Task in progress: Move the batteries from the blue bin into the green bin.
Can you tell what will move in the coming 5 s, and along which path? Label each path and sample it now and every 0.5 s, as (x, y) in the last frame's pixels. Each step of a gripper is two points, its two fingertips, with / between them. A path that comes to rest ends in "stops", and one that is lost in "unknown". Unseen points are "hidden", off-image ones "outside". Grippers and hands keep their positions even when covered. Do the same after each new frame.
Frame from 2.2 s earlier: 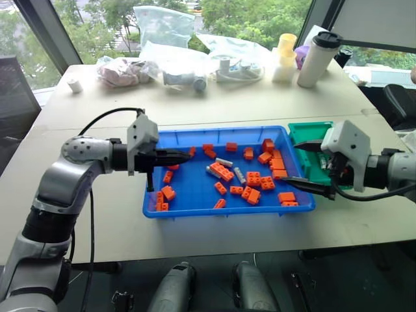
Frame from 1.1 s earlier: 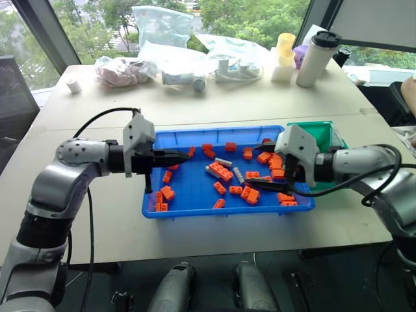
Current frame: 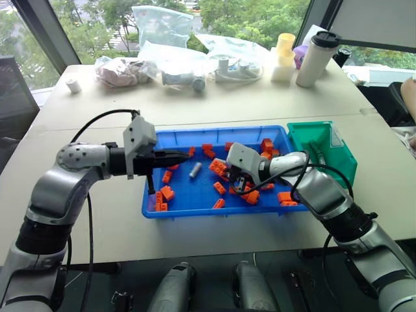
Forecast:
gray battery: (195, 170) (174, 169) (170, 170) (168, 170) (165, 170) (159, 169) (155, 167) (153, 168) (162, 167) (218, 142) (303, 136)
long orange brick: (220, 169) (206, 166) (194, 181) (188, 193) (186, 195) (185, 197) (184, 198) (183, 198) (184, 197) (187, 196) (188, 196)
square orange brick: (172, 162) (164, 163) (160, 163) (158, 163) (156, 163) (156, 160) (163, 153) (160, 152) hidden (166, 150) (168, 150)
small orange brick: (167, 177) (163, 177) (160, 178) (159, 178) (156, 180) (153, 183) (153, 185) (151, 187) (152, 187) (156, 186) (158, 185)
left gripper: (190, 155)/(188, 157) (190, 152)/(189, 155) (185, 143)/(184, 146) (178, 135)/(178, 138) (174, 134)/(173, 136) (174, 133)/(173, 136) (175, 130)/(174, 133) (172, 131)/(171, 133) (170, 132)/(169, 134) (178, 133)/(177, 136) (194, 138)/(194, 140)
right gripper: (226, 167)/(220, 175) (211, 166)/(209, 173) (196, 163)/(196, 182) (185, 161)/(182, 186) (177, 162)/(171, 177) (173, 163)/(170, 172) (173, 160)/(169, 177) (161, 162)/(157, 179) (163, 164)/(161, 170) (220, 139)/(217, 146) (306, 134)/(302, 140)

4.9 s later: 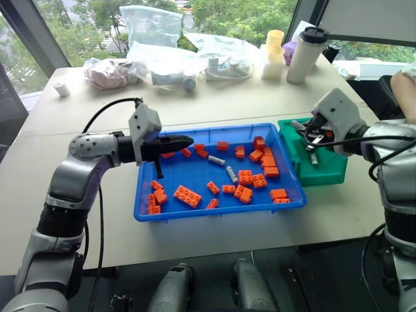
gray battery: (299, 127) hidden hidden hidden hidden hidden (304, 161) hidden hidden hidden hidden
gray battery: (216, 161) (218, 161) (219, 161) (219, 161) (257, 163) (303, 167) (310, 171) hidden hidden hidden (314, 172)
right gripper: (303, 124)/(298, 131) (282, 140)/(276, 148) (252, 147)/(245, 158) (223, 154)/(213, 168) (260, 148)/(249, 160) (307, 138)/(291, 155) (282, 122)/(260, 143) (235, 160)/(223, 178) (239, 167)/(233, 175) (275, 154)/(264, 167) (312, 140)/(296, 159)

